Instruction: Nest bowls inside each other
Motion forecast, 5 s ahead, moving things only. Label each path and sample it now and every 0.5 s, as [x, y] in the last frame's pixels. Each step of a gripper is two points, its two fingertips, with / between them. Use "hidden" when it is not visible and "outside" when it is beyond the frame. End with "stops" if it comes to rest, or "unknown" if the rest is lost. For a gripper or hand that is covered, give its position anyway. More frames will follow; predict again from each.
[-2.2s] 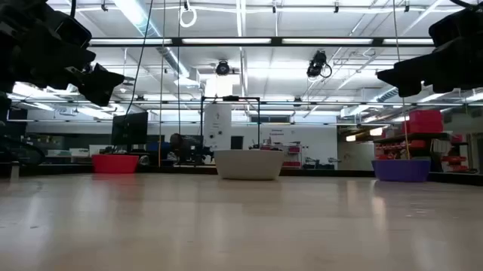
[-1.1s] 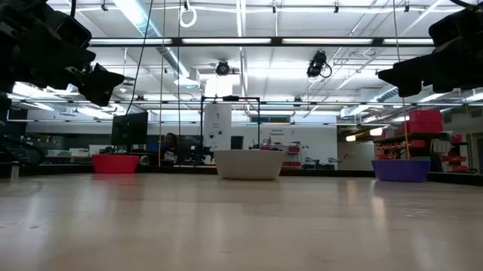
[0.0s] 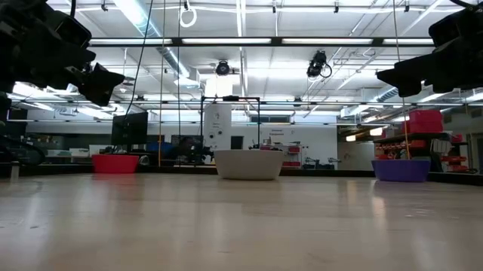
purple bowl: [401, 170] [401, 170] [401, 170] [401, 170] [401, 170] [401, 170] [398, 170] [374, 164] [314, 138] [278, 118] [251, 140]
robot's left gripper: [121, 79]/[93, 58] [136, 87]/[123, 70] [143, 71]/[136, 58] [146, 87]/[144, 78] [147, 92]/[145, 84] [147, 92]/[144, 83] [147, 92]/[144, 84] [147, 93]/[144, 85] [147, 94]/[144, 86] stops
robot's right gripper: [395, 70]/[378, 77] [389, 68]/[376, 75] [374, 82]/[370, 89] [370, 116]/[374, 119] [376, 147]/[384, 146] [378, 155]/[386, 155] [379, 166]/[385, 166] [377, 165]/[377, 164] [303, 118]/[303, 118] [274, 100]/[274, 100] [245, 130]/[245, 130]

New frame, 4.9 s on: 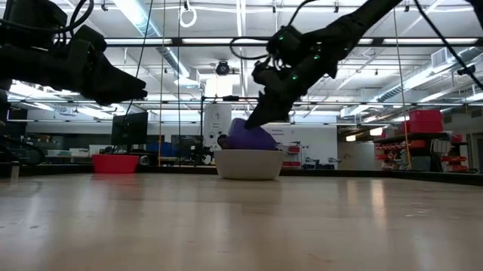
robot's right gripper: [247, 127]/[247, 127] [245, 132]/[247, 135] [244, 132]/[247, 136] [295, 92]/[294, 98] outside/[475, 55] outside outside outside outside outside outside

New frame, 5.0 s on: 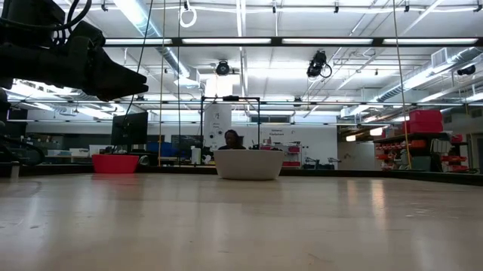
yellow bowl: hidden hidden [455, 131] [297, 93] [251, 79] [249, 109] [255, 130] [260, 145] [264, 151] [274, 154] hidden
large white bowl: [249, 164] [249, 164] [249, 164] [249, 164] [249, 164] [249, 164] [250, 164] [254, 164] [260, 164] [272, 165] [272, 165]
robot's left gripper: [148, 90]/[146, 82] [148, 90]/[146, 82] [147, 92]/[145, 84] [147, 95]/[145, 87] [146, 95]/[146, 89] stops
robot's right gripper: outside outside [444, 119]/[444, 119] [303, 98]/[303, 98] [266, 78]/[266, 78] [259, 112]/[259, 112] [270, 127]/[270, 127] [268, 149]/[268, 149] [279, 148]/[279, 148] [289, 152]/[290, 152] [291, 153]/[294, 153]

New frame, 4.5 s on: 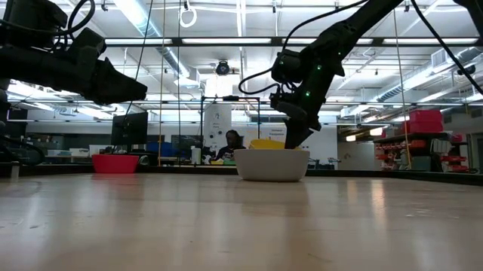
robot's left gripper: [145, 97]/[146, 92] [145, 98]/[146, 92] [143, 103]/[145, 99] [142, 107]/[144, 102] [143, 105]/[144, 101] [143, 105]/[144, 101] [142, 106]/[144, 102] [142, 107]/[144, 102] [142, 108]/[143, 104] stops
robot's right gripper: [289, 152]/[290, 152] [291, 153]/[294, 153] [222, 89]/[226, 92] [213, 0]/[205, 9] [290, 22]/[285, 28] [332, 59]/[327, 64] [364, 75]/[356, 81] [387, 74]/[378, 79] [383, 68]/[377, 71] [378, 78]/[373, 80] [399, 65]/[389, 69]

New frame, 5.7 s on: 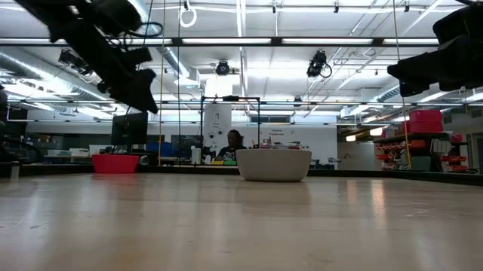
red bowl: [115, 163] [115, 163] [115, 163] [115, 163] [115, 163] [113, 163] [111, 163] [141, 155] [194, 119] [232, 83] [264, 111]
robot's left gripper: [147, 110]/[157, 112] [128, 133]/[141, 136] [126, 147]/[139, 148] [129, 152]/[140, 153] [124, 154]/[135, 155] [125, 154]/[135, 155] [123, 165]/[127, 167] [151, 159]/[151, 159] [217, 99]/[217, 99] [231, 65]/[231, 65] [272, 99]/[272, 99]
robot's right gripper: [399, 67]/[389, 72] [399, 85]/[389, 89] [399, 88]/[389, 92] [399, 88]/[389, 92] [400, 88]/[390, 92] [404, 85]/[392, 89] [405, 84]/[393, 88] [406, 84]/[393, 89] [406, 96]/[394, 100] stops

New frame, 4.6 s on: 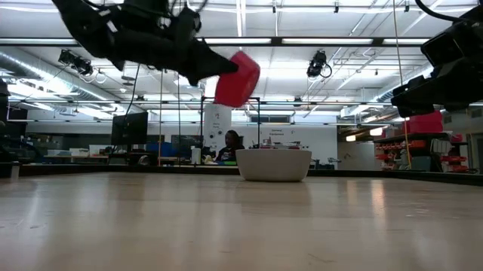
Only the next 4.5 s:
red bowl: [237, 80] [271, 118] [266, 128] [271, 132] [275, 136] [273, 138] [275, 134] [277, 135] [276, 145] [274, 155]
robot's left gripper: [238, 69]/[238, 69] [276, 107]/[276, 107] [272, 118]/[272, 118] [270, 122]/[270, 122] [282, 135]/[282, 135] [278, 137]/[278, 137] [279, 130]/[279, 130] [282, 130]/[282, 130] [279, 137]/[279, 137] [282, 135]/[283, 135]

